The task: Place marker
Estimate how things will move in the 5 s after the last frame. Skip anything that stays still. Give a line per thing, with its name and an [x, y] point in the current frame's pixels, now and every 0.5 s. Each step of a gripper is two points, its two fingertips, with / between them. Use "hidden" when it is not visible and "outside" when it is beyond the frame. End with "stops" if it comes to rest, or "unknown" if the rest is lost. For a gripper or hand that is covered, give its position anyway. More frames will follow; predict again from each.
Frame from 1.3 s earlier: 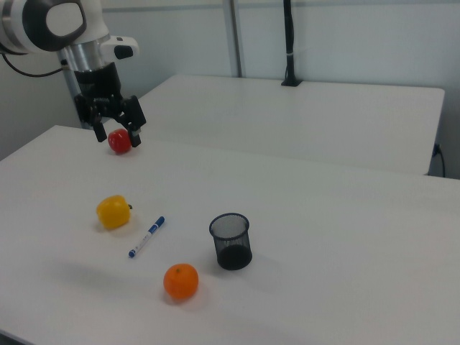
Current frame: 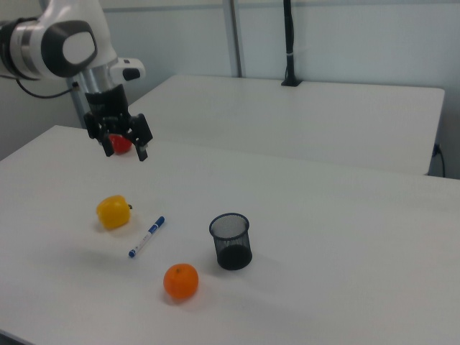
blue and white marker: [147, 237] [147, 237] [147, 237] [147, 237] [147, 237] [147, 237] [146, 234] [143, 219] [139, 204] [142, 192] [156, 183]
gripper: [142, 159]/[112, 155] [151, 195]/[122, 190] [161, 220]/[133, 215] [162, 228]/[138, 222] [157, 233]/[145, 230] [161, 229]/[150, 227] [160, 228]/[154, 227] [160, 226]/[155, 225] [157, 208]/[152, 207] [149, 177]/[144, 176] [172, 177]/[167, 175]

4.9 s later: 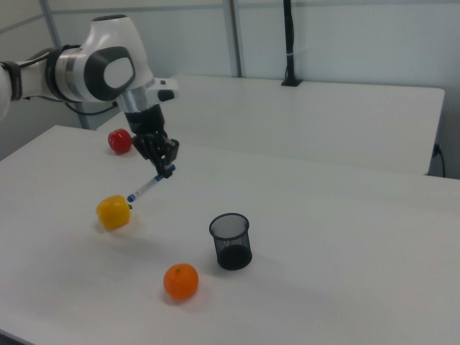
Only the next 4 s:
blue and white marker: [152, 183] [193, 177] [235, 171] [242, 188] [245, 204] [240, 212] [236, 221] [235, 232] [234, 234]
gripper: [168, 176]/[163, 175] [214, 169]/[209, 167] [251, 158]/[247, 156] [261, 175]/[256, 173] [260, 193]/[255, 190] [259, 196]/[253, 193] [264, 196]/[244, 186] [258, 189]/[233, 177] [205, 169]/[179, 162]

